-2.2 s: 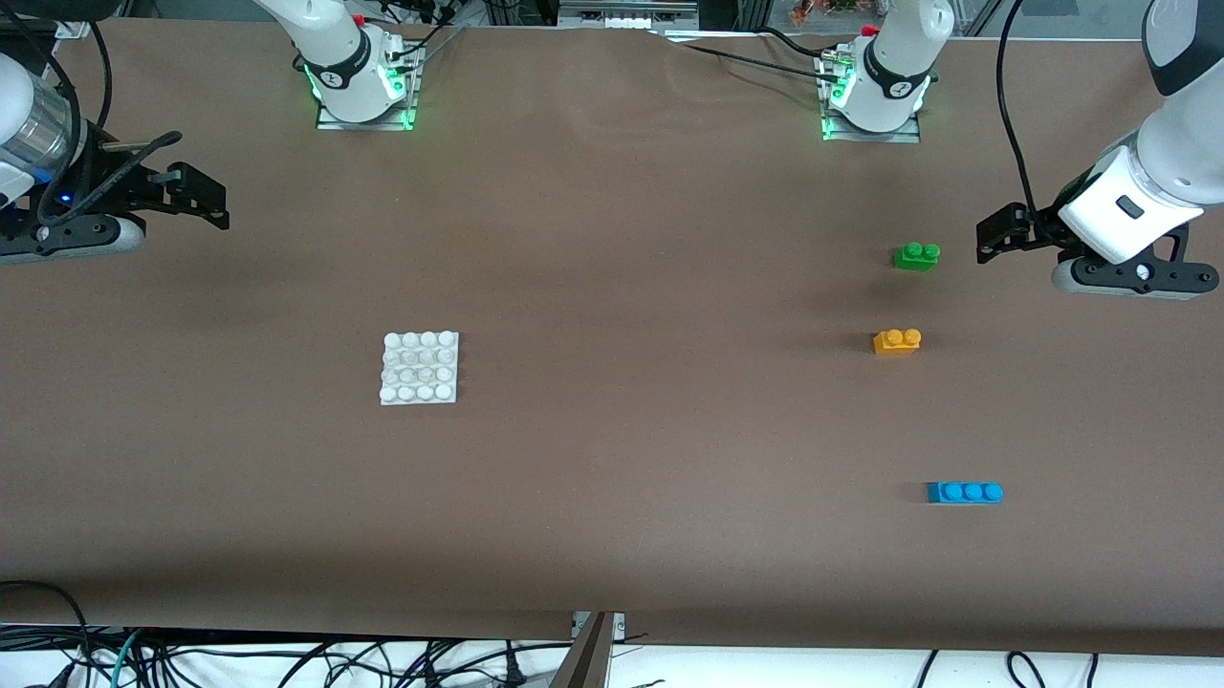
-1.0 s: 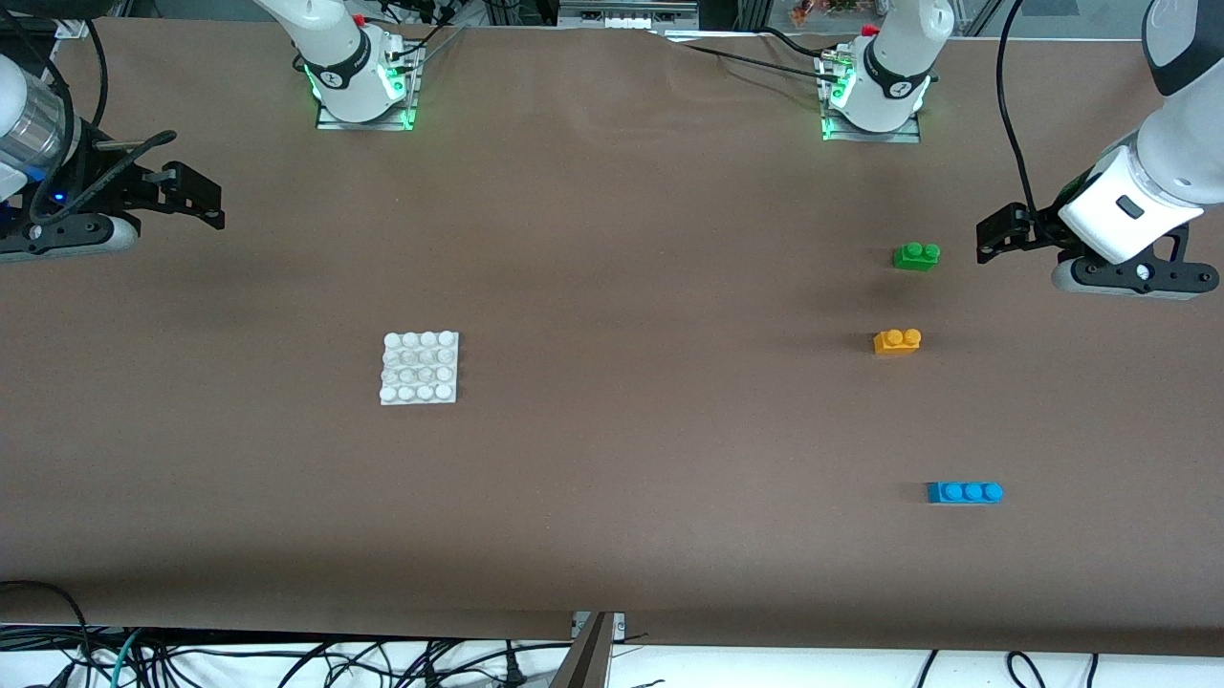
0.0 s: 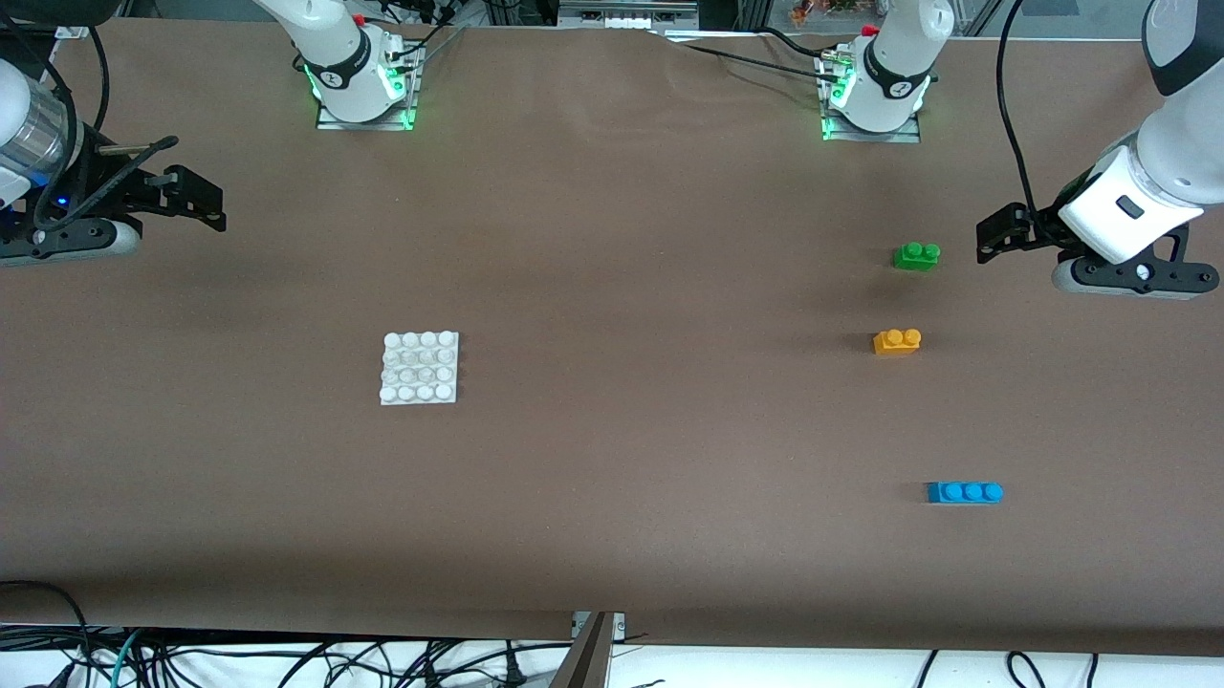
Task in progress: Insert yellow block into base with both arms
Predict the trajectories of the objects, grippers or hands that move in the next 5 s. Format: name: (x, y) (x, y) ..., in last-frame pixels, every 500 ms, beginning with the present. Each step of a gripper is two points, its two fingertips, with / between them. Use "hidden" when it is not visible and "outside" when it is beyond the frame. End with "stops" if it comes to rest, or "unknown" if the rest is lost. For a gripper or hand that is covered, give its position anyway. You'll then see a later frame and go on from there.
white studded base: (419, 367) (419, 367) (419, 367) (419, 367) (419, 367) (419, 367) (419, 367) (419, 367) (419, 367) (451, 364) (508, 360)
robot's right gripper: (143, 231)/(219, 224) (144, 232)/(220, 224) (144, 232)/(220, 224) (179, 266)/(249, 259) (272, 320)/(332, 315) (346, 362)/(396, 364) (362, 364)/(409, 366) (370, 360)/(415, 362) (378, 363)/(416, 365) (399, 362)/(435, 364) (469, 357)/(506, 358)

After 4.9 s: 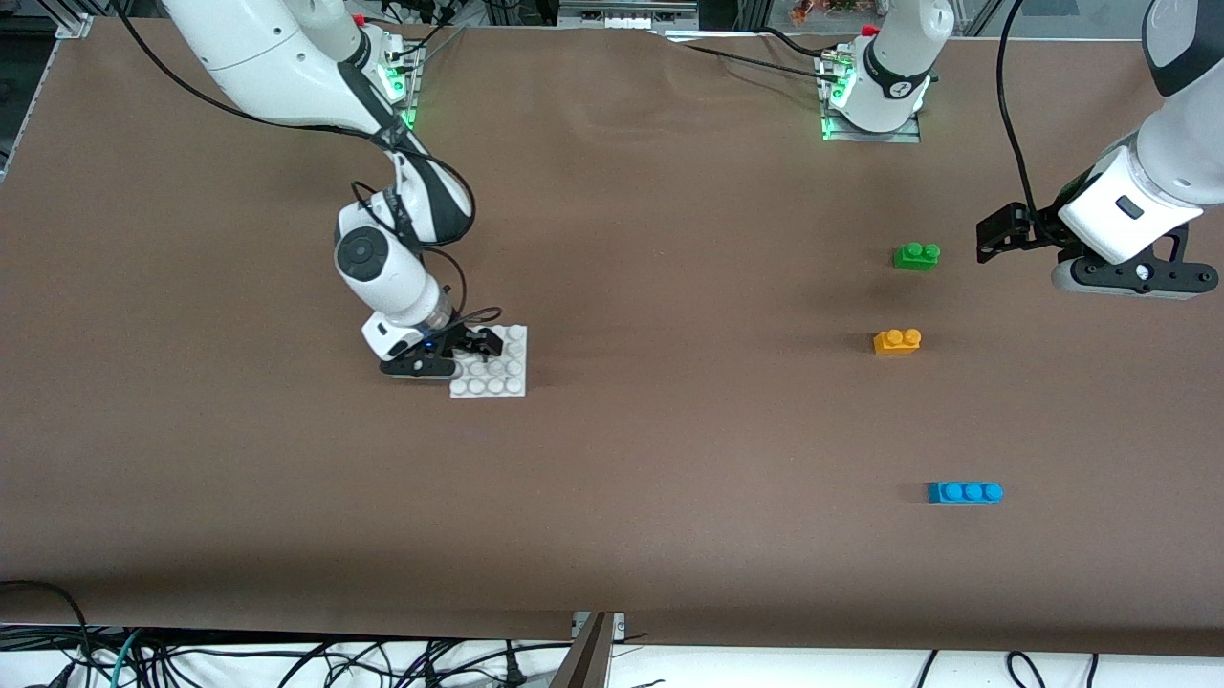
white studded base: (490, 361) (563, 356) (599, 350) (631, 343) (658, 338) stops
robot's left gripper: (980, 257)/(1054, 262) (980, 257)/(1054, 262) (980, 257)/(1055, 262) (980, 257)/(1055, 262) (980, 257)/(1055, 262) (980, 257)/(1055, 262) (980, 258)/(1055, 263) (961, 259)/(1032, 266) (924, 346)/(986, 351) (900, 355)/(954, 360) (883, 343)/(935, 347)
robot's right gripper: (453, 358)/(489, 359) (523, 352)/(559, 353) (591, 347)/(627, 346) (622, 334)/(659, 329) (622, 339)/(659, 329) (618, 343)/(659, 332) (583, 343)/(637, 341) (344, 286)/(411, 284) (196, 226)/(269, 219) (171, 198)/(246, 191) (164, 196)/(239, 189)

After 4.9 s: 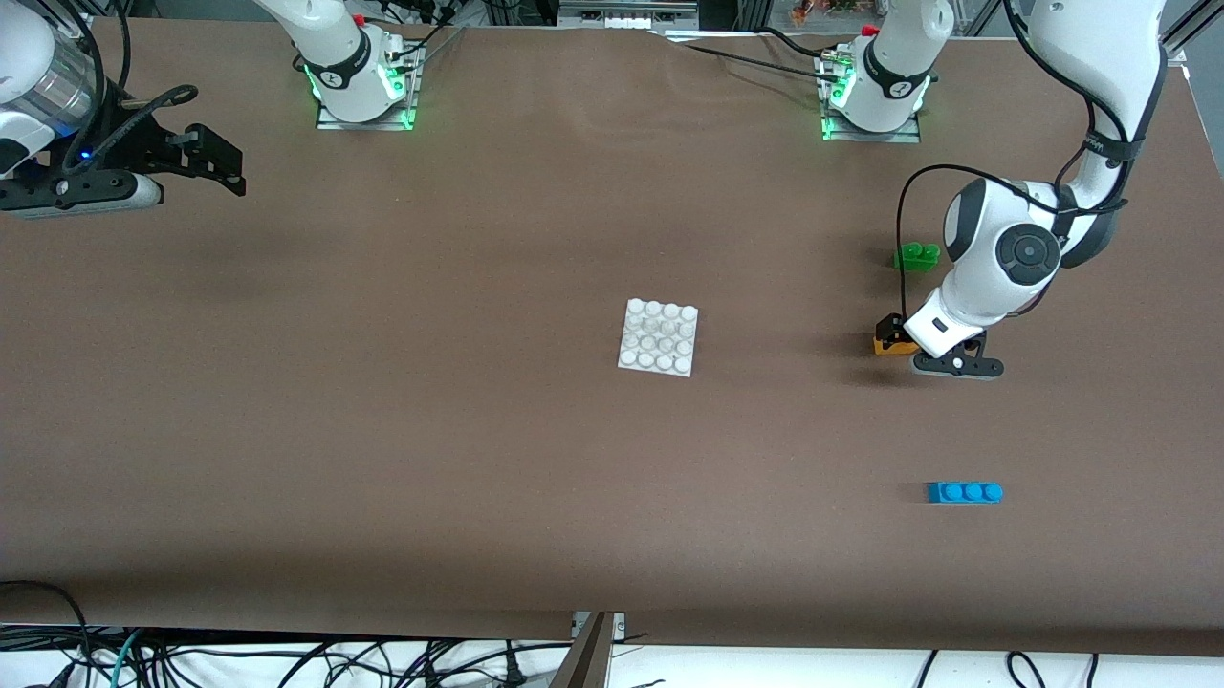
robot's left gripper: (885, 345)/(937, 349) (879, 343)/(929, 345) (880, 344)/(923, 345) (880, 344)/(922, 345) (879, 342)/(921, 343) (879, 342)/(922, 342) (879, 342)/(921, 343) (881, 341)/(924, 341) (880, 340)/(922, 340) (885, 341)/(917, 341) (876, 335)/(910, 334)
robot's right gripper: (164, 196)/(238, 189) (166, 203)/(239, 196) (156, 223)/(229, 218) (145, 222)/(219, 218) (135, 217)/(210, 213) (130, 218)/(204, 216) (128, 222)/(201, 220) (129, 223)/(202, 221) (129, 224)/(203, 222) (124, 239)/(198, 238) (124, 240)/(199, 238)

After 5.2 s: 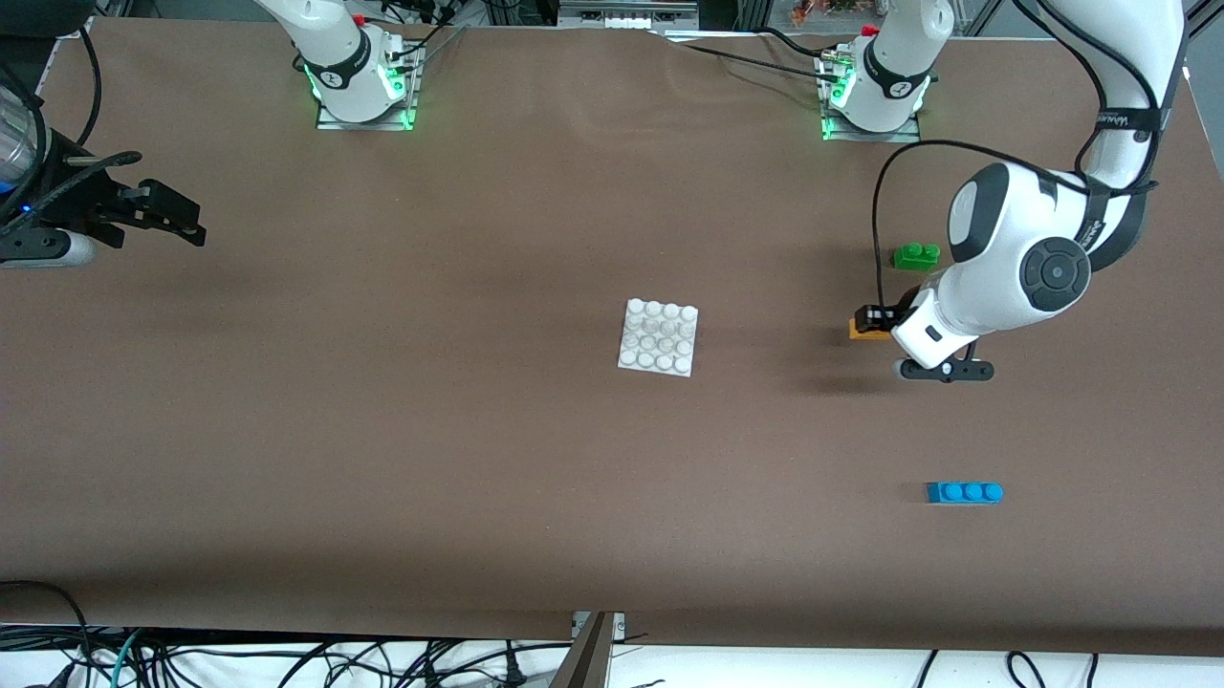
yellow block: (872, 327) (803, 325) hidden hidden hidden hidden hidden hidden hidden (660, 325) (660, 325)
robot's left gripper: (861, 328)/(896, 328) (759, 314)/(797, 324) (653, 303)/(688, 312) (648, 323)/(681, 332) (648, 323)/(681, 331) (644, 321)/(677, 328) (643, 321)/(676, 327) (641, 320)/(674, 326) (634, 318)/(681, 326) (643, 320)/(695, 328) (737, 334)/(800, 336)

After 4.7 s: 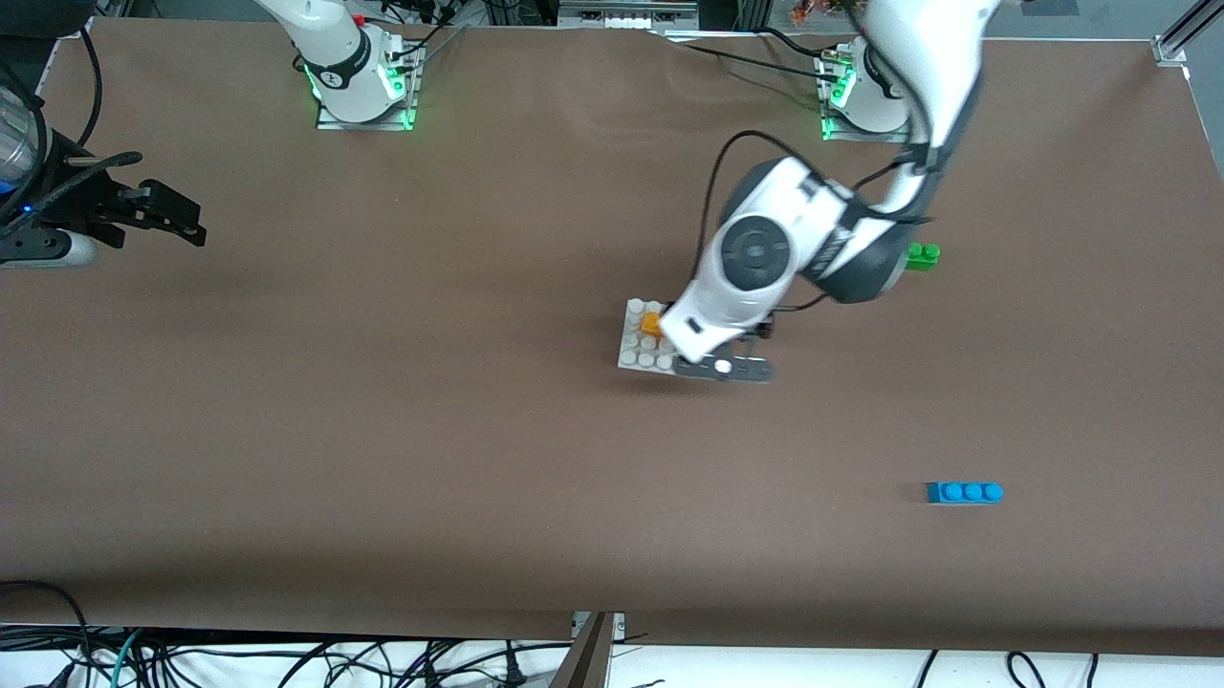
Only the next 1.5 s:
robot's left gripper: (684, 331)/(742, 335) (774, 336)/(840, 335) (888, 303)/(962, 302) (979, 259)/(1057, 264)

